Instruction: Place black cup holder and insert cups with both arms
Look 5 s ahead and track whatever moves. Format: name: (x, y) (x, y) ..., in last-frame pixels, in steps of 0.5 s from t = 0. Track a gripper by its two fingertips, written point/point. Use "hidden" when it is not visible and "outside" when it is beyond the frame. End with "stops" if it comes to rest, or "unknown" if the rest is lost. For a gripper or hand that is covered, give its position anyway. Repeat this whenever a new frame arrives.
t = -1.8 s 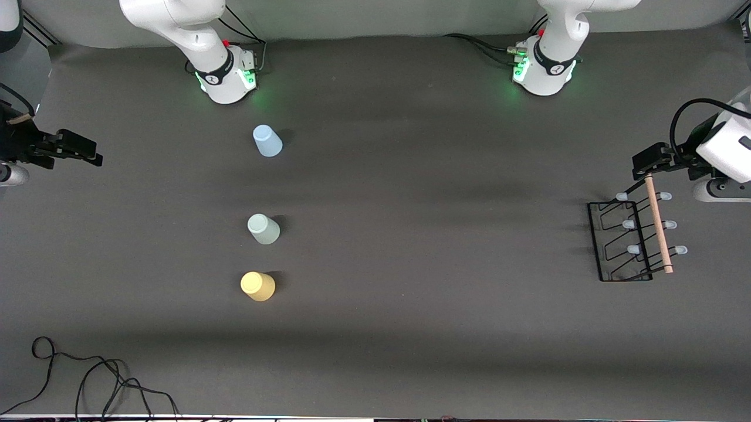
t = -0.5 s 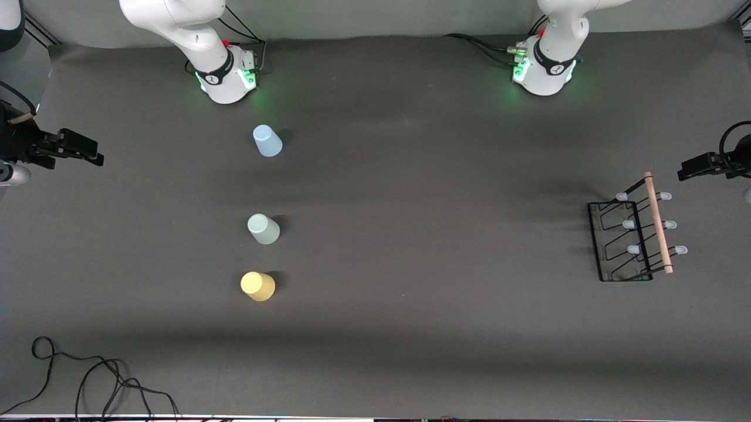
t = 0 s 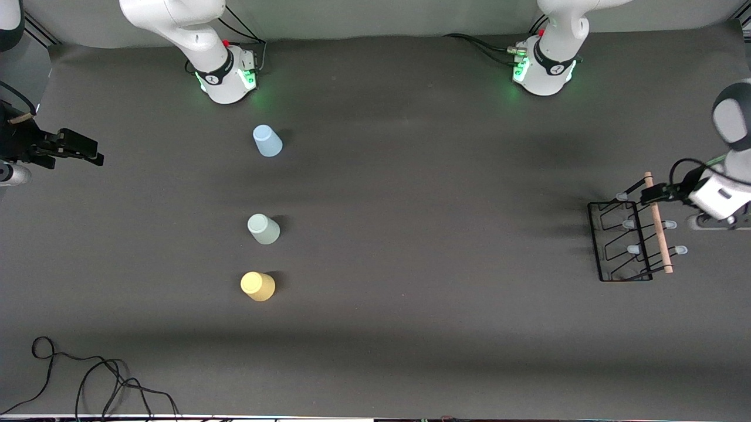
black wire cup holder with wooden handle: (634, 233) (634, 233) (635, 233) (655, 229) (668, 227) (574, 229) (420, 219) (355, 214) stops
robot's left gripper: (644, 202)/(683, 201) (631, 214)/(667, 214) (644, 214)/(656, 214) (665, 211)/(672, 211) (711, 194)/(719, 194) (587, 206)/(595, 207) (398, 197)/(405, 197) (336, 180)/(343, 179) (347, 193)/(353, 192) (345, 197)/(351, 197) (337, 200)/(359, 198)
robot's right gripper: (56, 164)/(101, 161) (56, 164)/(101, 161) (56, 163)/(101, 161) (56, 163)/(101, 161) (56, 163)/(101, 161) (55, 163)/(100, 161) (54, 163)/(99, 161) (54, 163)/(99, 160) (55, 163)/(99, 161) (82, 163)/(125, 165) (121, 176)/(159, 181)

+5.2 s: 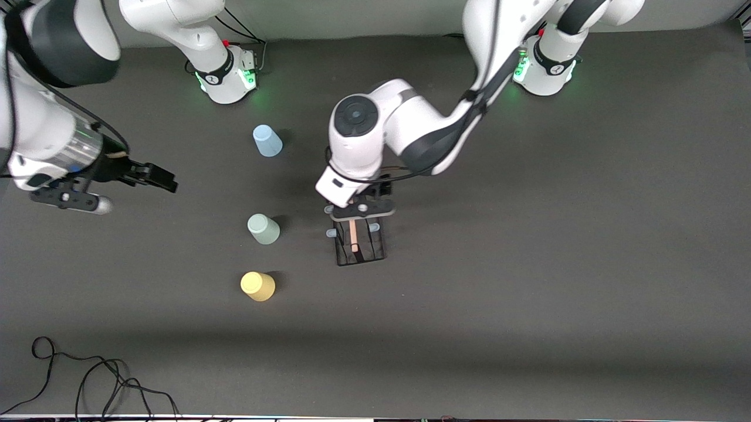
pale green cup: (264, 229) (264, 229) (264, 229) (264, 229) (263, 229) (262, 229) (262, 228) (260, 198) (300, 177) (319, 185) (330, 189)
robot's left gripper: (341, 203)/(373, 199) (444, 182)/(491, 180) (573, 167)/(622, 170) (614, 167)/(662, 167) (630, 162)/(679, 161) (638, 161)/(689, 159) stops
robot's right gripper: (136, 182)/(173, 188) (181, 202)/(214, 207) (211, 219)/(239, 225) (228, 225)/(255, 231) (248, 219)/(274, 225) (247, 220)/(273, 226) (250, 223)/(268, 228) (242, 194)/(263, 201) (285, 162)/(307, 173) (309, 176)/(329, 187) (307, 174)/(333, 187)

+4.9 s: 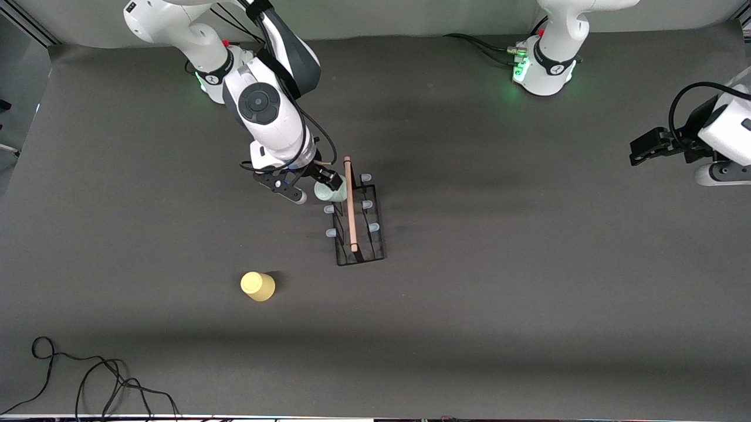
yellow cup: (258, 286) (258, 286) (258, 286) (258, 286) (258, 286) (265, 271) (274, 251) (290, 240) (314, 240) (335, 239) (336, 238)
robot's right gripper: (307, 174)/(333, 188) (287, 185)/(315, 197) (216, 236)/(248, 244) (222, 275)/(252, 284) (238, 285)/(266, 294) (245, 286)/(265, 291) (240, 263)/(263, 268) (299, 224)/(322, 233) (317, 228)/(339, 238) (310, 228)/(339, 242) (248, 207)/(282, 221)

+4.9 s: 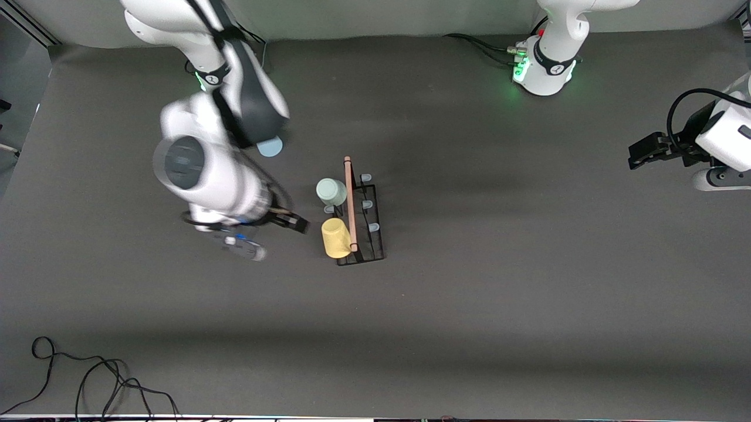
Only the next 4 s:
robot's right gripper: (266, 213)/(299, 227) (141, 182)/(181, 190) (70, 168)/(113, 173) (70, 165)/(113, 170) (69, 167)/(113, 171) (56, 159)/(99, 162) (63, 161)/(106, 161) stops

